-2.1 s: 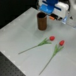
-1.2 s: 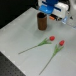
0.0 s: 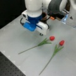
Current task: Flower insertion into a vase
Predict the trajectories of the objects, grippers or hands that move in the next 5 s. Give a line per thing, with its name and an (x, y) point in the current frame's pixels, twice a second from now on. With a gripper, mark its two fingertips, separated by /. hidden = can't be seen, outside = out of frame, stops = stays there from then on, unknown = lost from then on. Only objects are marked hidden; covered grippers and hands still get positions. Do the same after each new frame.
red tulip: (38, 45) (38, 45) (38, 45) (38, 45) (38, 45) (38, 45) (38, 45) (38, 45) (37, 45) (37, 43) (38, 37)
gripper: (32, 30)/(41, 35) (32, 33)/(40, 39) (33, 36)/(41, 41) (33, 37)/(41, 42) (33, 40)/(40, 45) (32, 44)/(39, 49) (32, 45)/(39, 50) (34, 47)/(37, 49) (35, 47)/(35, 48) (36, 45)/(36, 45) (37, 39)/(37, 39)

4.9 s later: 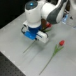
red tulip: (38, 38) (39, 34) (40, 31) (42, 25) (47, 21) (51, 15) (52, 8) (50, 3) (48, 1) (45, 0) (45, 0)
gripper: (37, 40)/(37, 40) (37, 36)/(38, 36) (38, 33)/(39, 33) (41, 27)/(41, 27) (46, 23)/(47, 23) (50, 17)/(50, 17) (50, 11)/(51, 11) (49, 5)/(49, 5) (47, 2)/(47, 2) outside outside

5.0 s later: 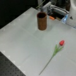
red tulip: (45, 0) (47, 0) (48, 0) (47, 0) (47, 0) (46, 0) (46, 1) (45, 2) (45, 4) (45, 7) (45, 8)
gripper: outside outside outside outside outside outside outside (45, 1)/(46, 1) (44, 4)/(45, 4) (44, 8)/(44, 9) (43, 10)/(44, 10)

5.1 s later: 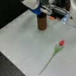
gripper: (43, 10)/(44, 10) (40, 8)/(46, 12) (38, 8)/(46, 12) (38, 10)/(46, 14) (44, 11)/(54, 14) (51, 17)/(62, 21) (53, 25)/(64, 30) (54, 33)/(64, 38) (54, 38)/(63, 44) (53, 42)/(63, 48) (53, 45)/(62, 50)

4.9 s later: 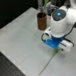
gripper: (53, 44)/(62, 50) (52, 46)/(61, 51) (51, 48)/(61, 53) (50, 49)/(59, 55) (48, 51)/(57, 57) (48, 51)/(57, 57) (48, 52)/(56, 58) (48, 53)/(56, 59) (48, 53)/(55, 59) (51, 55)/(54, 57) (57, 51)/(57, 52)

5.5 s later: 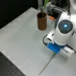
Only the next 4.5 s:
gripper: (58, 49)/(58, 49) (57, 48)/(60, 50) (53, 46)/(61, 52) (50, 49)/(58, 56) (48, 52)/(56, 58) (47, 53)/(55, 59) (47, 53)/(55, 60) (49, 56)/(54, 60) (51, 58)/(52, 59) (51, 56)/(52, 56)

